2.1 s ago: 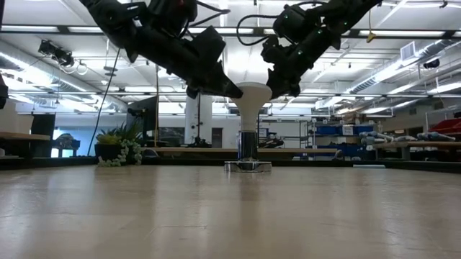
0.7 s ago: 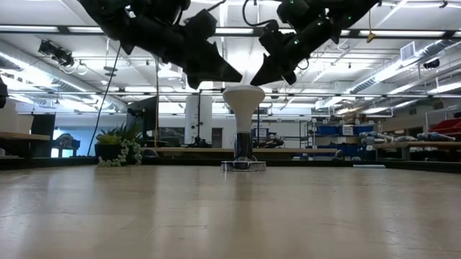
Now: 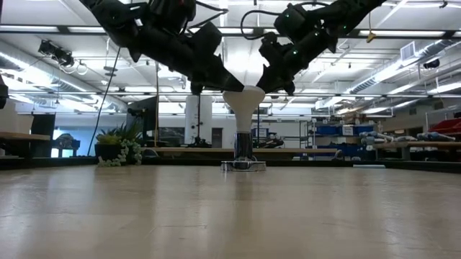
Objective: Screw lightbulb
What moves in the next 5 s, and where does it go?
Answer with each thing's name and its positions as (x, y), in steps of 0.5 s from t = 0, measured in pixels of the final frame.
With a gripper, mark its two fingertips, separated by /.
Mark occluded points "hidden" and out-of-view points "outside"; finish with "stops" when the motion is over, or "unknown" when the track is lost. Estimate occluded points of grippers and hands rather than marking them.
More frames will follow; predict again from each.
robot's left gripper: (242, 88)/(242, 88) (240, 95)/(240, 95) (236, 102)/(236, 102) (233, 107)/(233, 107) (247, 85)/(247, 85) (251, 89)/(251, 89) (246, 97)/(246, 97) (250, 92)/(250, 92) (236, 91)/(236, 91) (230, 96)/(230, 96) (228, 93)/(228, 93)
robot's right gripper: (251, 93)/(251, 94) (253, 96)/(254, 96) (263, 101)/(263, 102) (268, 99)/(268, 100) (250, 79)/(250, 79) (247, 91)/(247, 91) (250, 95)/(250, 95) (253, 89)/(253, 89) (251, 87)/(251, 87) (255, 90)/(255, 90) (255, 80)/(255, 81)

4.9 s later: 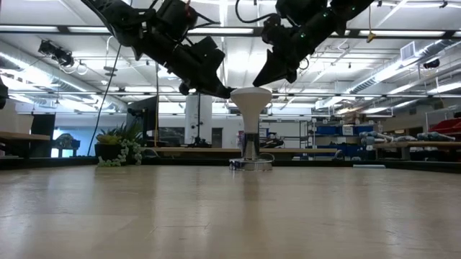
robot's left gripper: (229, 96)/(229, 96) (233, 80)/(233, 80) (233, 96)/(233, 96) (230, 98)/(230, 98) (228, 99)/(228, 99) (232, 88)/(232, 88) (232, 90)/(232, 90) (231, 94)/(231, 94) (231, 92)/(231, 92) (225, 79)/(225, 79) (214, 98)/(214, 98)
robot's right gripper: (254, 85)/(254, 85) (259, 81)/(259, 82) (254, 88)/(254, 88) (256, 89)/(256, 90) (254, 83)/(254, 84) (257, 84)/(257, 84) (259, 91)/(260, 91) (260, 91)/(260, 91) (258, 89)/(258, 89) (264, 77)/(264, 78) (278, 84)/(278, 85)

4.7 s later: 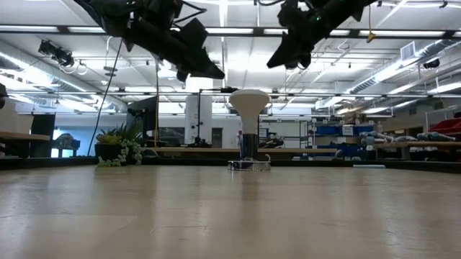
white lightbulb: (249, 111) (249, 111) (249, 110) (249, 107) (250, 104) (253, 109) (254, 111) (254, 111) (254, 111) (253, 111) (241, 104)
robot's left gripper: (223, 76)/(223, 76) (216, 104)/(216, 104) (224, 105)/(224, 105) (228, 98)/(228, 98) (231, 93)/(231, 93) (228, 100)/(228, 100) (223, 111)/(223, 111) (218, 107)/(218, 107) (233, 123)/(233, 122) (228, 137)/(228, 137) (228, 139)/(229, 139)
robot's right gripper: (267, 67)/(268, 67) (278, 95)/(278, 96) (270, 108)/(270, 108) (265, 104)/(266, 105) (265, 101)/(265, 102) (269, 105)/(269, 105) (276, 110)/(277, 111) (278, 105)/(279, 106) (275, 131)/(276, 132) (259, 159)/(259, 159) (249, 162)/(249, 162)

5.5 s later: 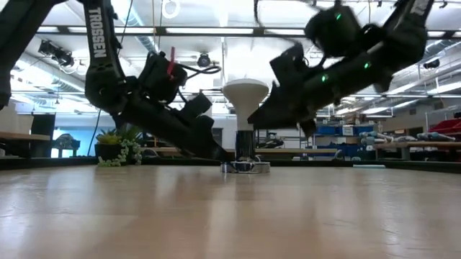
robot's right gripper: (249, 123)/(254, 129) (249, 111)/(261, 118) (238, 111)/(250, 119) (238, 113)/(252, 116) (240, 114)/(250, 117) (235, 117)/(254, 124) (235, 116)/(245, 119) (232, 121)/(242, 122) (240, 118)/(250, 119) (248, 109)/(263, 114) (265, 73)/(275, 81)

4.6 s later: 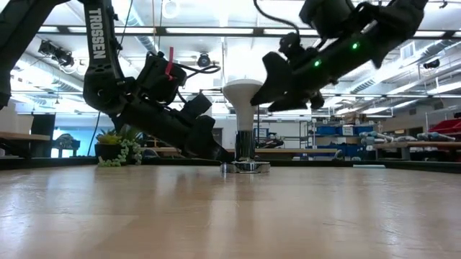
chrome lamp socket base: (245, 154) (245, 154) (245, 154) (244, 154) (242, 154) (242, 154) (241, 154) (242, 154) (243, 154) (249, 153) (258, 152)
robot's left gripper: (230, 165)/(230, 165) (230, 165)/(230, 165) (231, 163)/(231, 163) (231, 163)/(231, 163) (228, 157)/(228, 157) (217, 123)/(217, 123) (214, 104)/(214, 104) (243, 98)/(243, 98) (244, 99)/(244, 99) stops
robot's right gripper: (252, 104)/(268, 111) (264, 67)/(270, 73) (250, 82)/(250, 82) (259, 90)/(259, 90) (268, 81)/(268, 81) (264, 67)/(265, 68) (253, 63)/(253, 63) (253, 78)/(254, 79) (256, 87)/(256, 87) (260, 95)/(261, 95) (272, 85)/(272, 85)

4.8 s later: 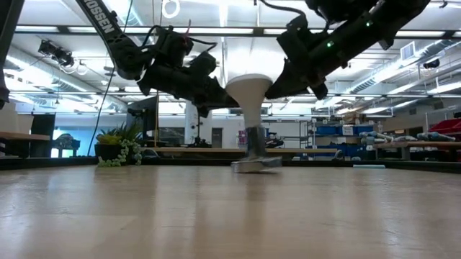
white lightbulb: (250, 99) (256, 101) (260, 103) (261, 105) stops
robot's left gripper: (243, 102)/(243, 102) (243, 101)/(243, 101) (247, 94)/(247, 94) (254, 84)/(254, 84) (253, 88)/(253, 88) (256, 85)/(256, 85) (256, 77)/(256, 77) (246, 83)/(246, 83) (246, 91)/(246, 91) (252, 83)/(252, 83) (247, 69)/(247, 69)
robot's right gripper: (266, 98)/(267, 98) (277, 78)/(278, 79) (272, 69)/(272, 69) (273, 79)/(273, 79) (272, 83)/(273, 83) (275, 89)/(276, 90) (281, 72)/(281, 72) (274, 80)/(275, 81) (276, 86)/(276, 86) (276, 87)/(277, 87) (277, 71)/(277, 71)

